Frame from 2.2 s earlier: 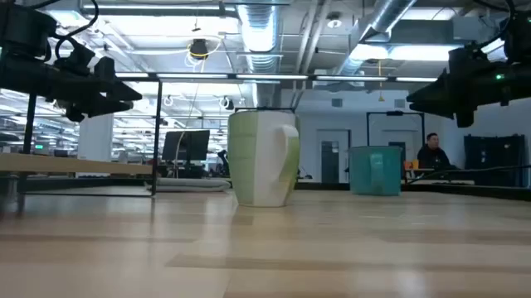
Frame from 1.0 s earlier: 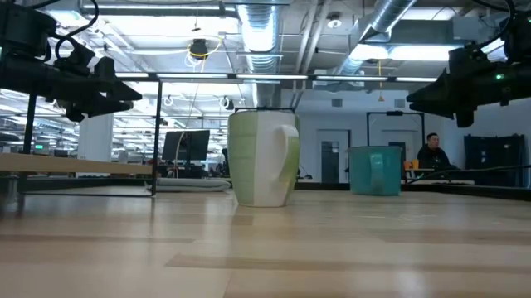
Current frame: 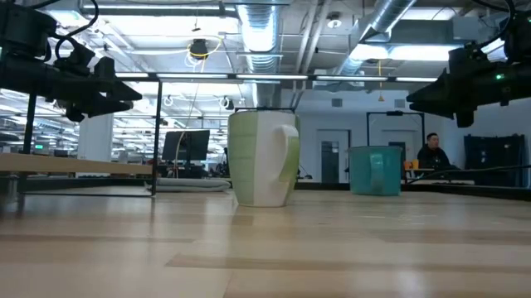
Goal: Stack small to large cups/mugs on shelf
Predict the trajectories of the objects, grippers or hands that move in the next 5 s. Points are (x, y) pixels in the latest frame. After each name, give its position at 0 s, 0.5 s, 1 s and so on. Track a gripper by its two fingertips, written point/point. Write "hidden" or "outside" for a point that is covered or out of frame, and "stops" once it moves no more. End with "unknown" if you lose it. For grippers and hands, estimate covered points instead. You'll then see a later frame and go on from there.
robot's right gripper: (406, 101)/(410, 108) (406, 101)/(410, 108) (406, 101)/(410, 108) (406, 100)/(410, 108) (406, 97)/(410, 107) (406, 97)/(410, 107) (405, 94)/(409, 104) (398, 43)/(402, 53) (379, 58)/(391, 68) (370, 103)/(388, 108) (358, 131)/(375, 134)

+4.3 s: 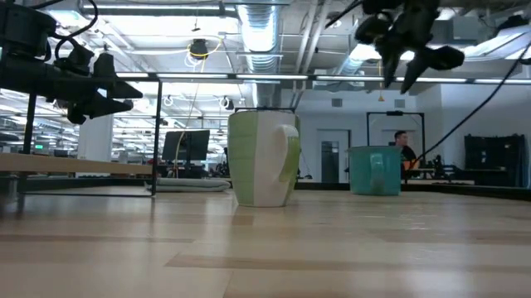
teal speckled mug: (375, 171) (375, 171) (375, 171) (375, 171) (375, 171) (375, 171) (375, 171) (375, 171) (368, 171) (359, 171) (350, 171)
robot's right gripper: (385, 89)/(402, 95) (359, 128)/(376, 131) (357, 122)/(376, 125) (354, 120)/(379, 125) (359, 122)/(389, 125) (362, 154)/(392, 152) (361, 169)/(391, 165) (361, 168)/(391, 165) (368, 168)/(384, 166) (371, 167)/(383, 165) (364, 168)/(372, 166)

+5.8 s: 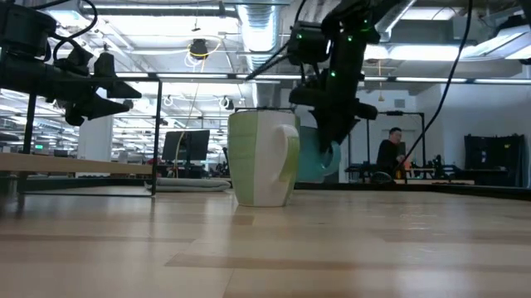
teal speckled mug: (308, 155) (274, 105) (243, 57) (208, 17) (150, 12) (96, 44) (79, 78) (89, 88) (85, 84) (75, 95) (73, 105)
robot's right gripper: (322, 151)/(329, 152) (289, 108)/(295, 111) (268, 60)/(274, 65) (238, 6)/(244, 17) outside/(184, 14) (140, 36)/(151, 49) (125, 77)/(137, 87) (130, 82)/(140, 91) (126, 80)/(136, 89) (116, 91)/(126, 98) (110, 99)/(120, 105)

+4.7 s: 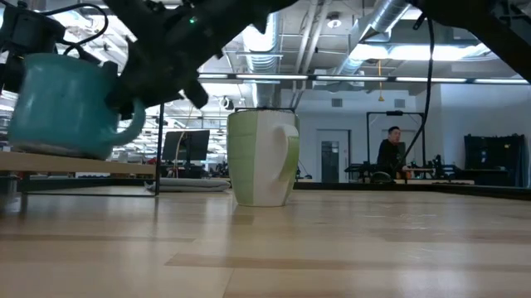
robot's right gripper: (110, 101)/(120, 107) (112, 100)/(122, 106) (115, 100)/(125, 105) (103, 112)/(113, 117) (102, 112)/(113, 118) (100, 112)/(113, 119) (94, 109)/(115, 121) (103, 115)/(125, 127) (148, 151)/(168, 159) (150, 151)/(169, 159) (214, 108)/(231, 114)

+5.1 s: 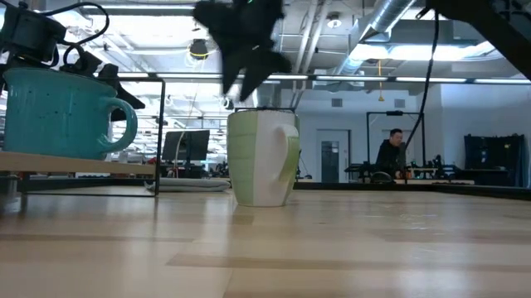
robot's right gripper: (224, 95)/(241, 102) (272, 36)/(291, 49) (271, 79)/(295, 89) (274, 101)/(300, 108) (287, 104)/(313, 108) (282, 108)/(311, 109) (305, 109)/(328, 108) (307, 118)/(332, 123) (275, 95)/(307, 113) (271, 105)/(308, 123) (261, 116)/(297, 133)

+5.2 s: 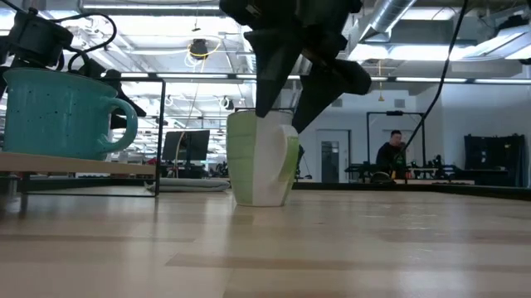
green and white mug: (263, 158) (263, 158) (262, 158) (256, 158) (255, 158) (257, 158) (264, 157) (268, 156) (244, 130) (205, 90) (176, 65)
robot's right gripper: (260, 118)/(296, 135) (263, 135)/(298, 150) (263, 135)/(298, 150) (248, 137)/(285, 155) (250, 146)/(287, 164) (265, 153)/(286, 162) (292, 160)/(301, 163) (306, 156)/(312, 158) (279, 134)/(284, 139) (248, 92)/(253, 101) (216, 70)/(223, 81)

